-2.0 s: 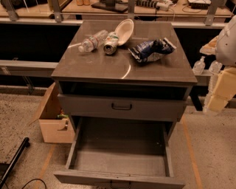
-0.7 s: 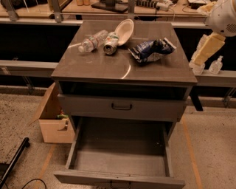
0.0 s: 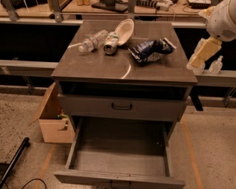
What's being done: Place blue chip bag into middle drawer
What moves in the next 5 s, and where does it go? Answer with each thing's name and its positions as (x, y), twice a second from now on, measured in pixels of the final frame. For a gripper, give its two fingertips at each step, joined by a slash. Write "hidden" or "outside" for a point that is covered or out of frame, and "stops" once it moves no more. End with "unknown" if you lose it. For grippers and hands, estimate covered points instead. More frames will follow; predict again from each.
blue chip bag: (152, 51) (152, 51) (152, 51) (152, 51) (152, 52) (153, 53) (157, 58) (160, 63) (160, 69) (158, 73) (151, 96)
white gripper with yellow fingers: (190, 67)/(199, 14) (179, 65)/(197, 19) (167, 63)/(189, 24) (160, 61)/(179, 29) (160, 57)/(173, 36) (161, 53)/(167, 42) (167, 53)/(169, 47) (171, 56)/(173, 50) (172, 59)/(174, 54) (171, 63)/(172, 57) (165, 86)/(167, 79)

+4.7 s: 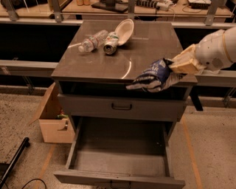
blue chip bag: (157, 76) (148, 105) (140, 128) (133, 142) (128, 144) (130, 140) (133, 135) (129, 139) (125, 142) (122, 145) (119, 150)
white gripper with yellow fingers: (169, 67)/(171, 61) (163, 95)/(164, 88) (154, 119)/(155, 112) (145, 134)/(146, 128) (139, 138)/(140, 132) (142, 135)/(142, 129) (144, 131)/(145, 126) (140, 136)/(140, 131) (135, 140)/(135, 134) (131, 142)/(131, 137) (127, 146)/(127, 141)

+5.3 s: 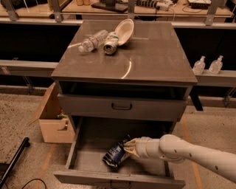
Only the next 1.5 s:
white gripper with yellow fingers: (124, 149)/(124, 144) (124, 161)/(131, 135) (131, 167)/(140, 130) (144, 160)/(153, 136)

